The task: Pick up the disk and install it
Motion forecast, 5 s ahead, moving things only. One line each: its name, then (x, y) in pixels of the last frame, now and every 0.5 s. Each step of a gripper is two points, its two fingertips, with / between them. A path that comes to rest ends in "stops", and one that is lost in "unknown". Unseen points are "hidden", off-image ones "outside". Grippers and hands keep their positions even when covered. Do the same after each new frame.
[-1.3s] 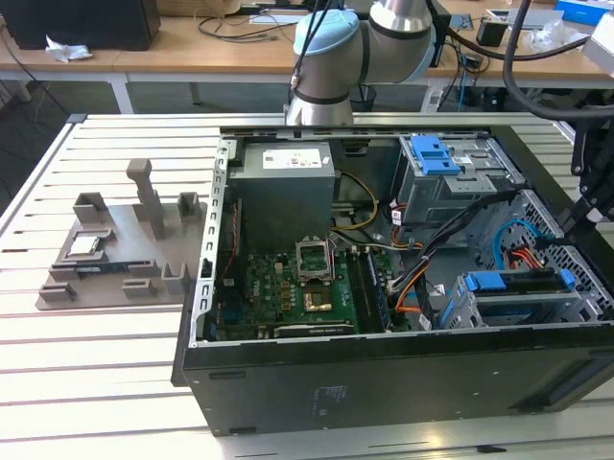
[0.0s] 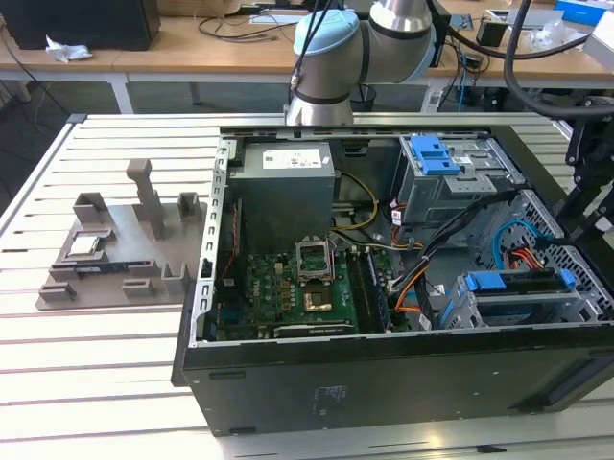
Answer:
blue SATA cable: (513, 238) (513, 238) (513, 238) (513, 239) (512, 241) (510, 243) (508, 246) (507, 248) stops
black robot gripper: (555, 219)/(573, 240) (551, 220)/(569, 243) (540, 228)/(556, 251) (532, 236)/(544, 256) (531, 244)/(537, 255) (528, 250)/(533, 259) (525, 256)/(530, 264) (522, 261)/(527, 269) (520, 265)/(525, 272) stops

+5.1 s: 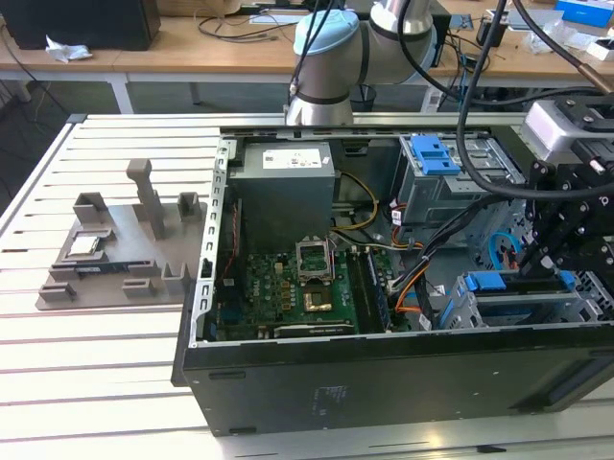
black robot gripper: (517, 268)/(522, 276) (515, 268)/(519, 276) (516, 269)/(519, 276) (517, 270)/(521, 277) (518, 268)/(522, 277) (519, 266)/(523, 274) (519, 263)/(524, 272) (516, 263)/(520, 274) (515, 263)/(519, 273) (526, 247)/(531, 258) (542, 224)/(549, 235)

